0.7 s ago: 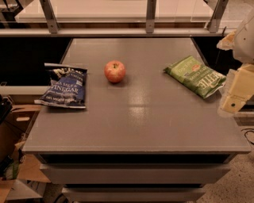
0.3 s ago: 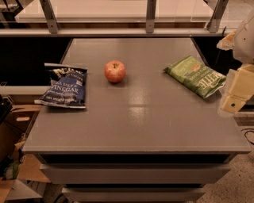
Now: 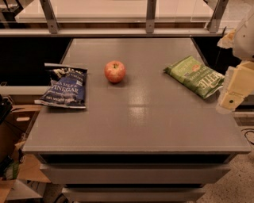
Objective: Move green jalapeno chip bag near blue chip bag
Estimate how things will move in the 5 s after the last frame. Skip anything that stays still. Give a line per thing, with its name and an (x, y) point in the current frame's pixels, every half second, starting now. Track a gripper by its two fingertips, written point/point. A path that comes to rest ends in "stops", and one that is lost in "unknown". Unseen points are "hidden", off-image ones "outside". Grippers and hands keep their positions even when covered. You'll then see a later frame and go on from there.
green jalapeno chip bag: (196, 77) (196, 77) (196, 77) (196, 77) (196, 77) (196, 75) (195, 74) (194, 63) (193, 51) (190, 41) (183, 29)
robot gripper: (223, 111)/(219, 45) (208, 99)/(216, 45) (194, 86)/(210, 44) (184, 79)/(202, 47) (177, 80)/(193, 56) (179, 77)/(189, 61) (181, 74)/(186, 67) (182, 61)/(185, 57) (181, 48)/(185, 45) (178, 39)/(182, 35) (170, 29)/(173, 25)

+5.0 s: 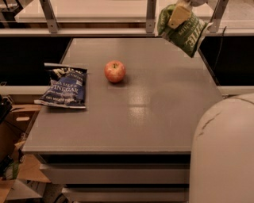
green jalapeno chip bag: (183, 29) (164, 19) (150, 15) (140, 14) (123, 17) (101, 21) (80, 25) (68, 33) (64, 38) (63, 40) (65, 49)
robot gripper: (170, 29)/(173, 25) (152, 21)/(155, 18) (140, 18)/(143, 15) (132, 18)/(134, 15) (116, 21)/(117, 18) (97, 26)/(96, 24) (78, 31)/(75, 29) (66, 40)/(63, 37) (62, 44)/(59, 41) (61, 45)/(58, 42) (64, 46)/(52, 37)

